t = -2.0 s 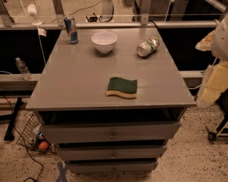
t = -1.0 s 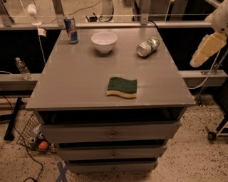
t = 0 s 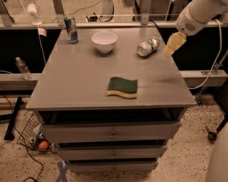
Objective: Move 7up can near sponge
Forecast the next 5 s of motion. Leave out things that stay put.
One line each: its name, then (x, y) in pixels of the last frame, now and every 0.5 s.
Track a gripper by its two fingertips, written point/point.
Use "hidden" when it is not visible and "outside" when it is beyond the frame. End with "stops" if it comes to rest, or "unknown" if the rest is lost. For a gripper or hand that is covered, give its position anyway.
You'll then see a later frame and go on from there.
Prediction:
silver-green 7up can: (148, 47) (148, 47) (148, 47) (148, 47) (148, 47) (148, 47) (148, 47) (148, 47) (147, 47) (146, 45) (145, 42)
robot gripper with yellow fingers: (163, 58)/(182, 23) (155, 56)/(175, 24) (146, 54)/(171, 26) (145, 54)/(171, 26) (141, 50)/(170, 29) (136, 43)/(169, 33) (128, 38)/(164, 37) (128, 40)/(161, 42) (132, 45)/(159, 52) (133, 46)/(157, 49) (134, 46)/(155, 47)

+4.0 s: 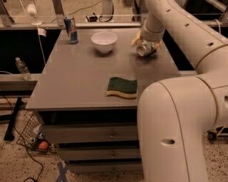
silver-green 7up can: (147, 47) (146, 45) (145, 42) (143, 41) (135, 45) (127, 50) (122, 59) (123, 64) (123, 66) (122, 67) (119, 68)
robot gripper with yellow fingers: (132, 45)/(159, 52) (133, 46)/(157, 49) (134, 46)/(155, 47) (133, 48)/(152, 47) (126, 54)/(145, 51) (121, 61)/(137, 56) (118, 70)/(133, 63) (119, 75)/(134, 68) (119, 77)/(133, 70) (118, 77)/(133, 70) (114, 78)/(133, 70)

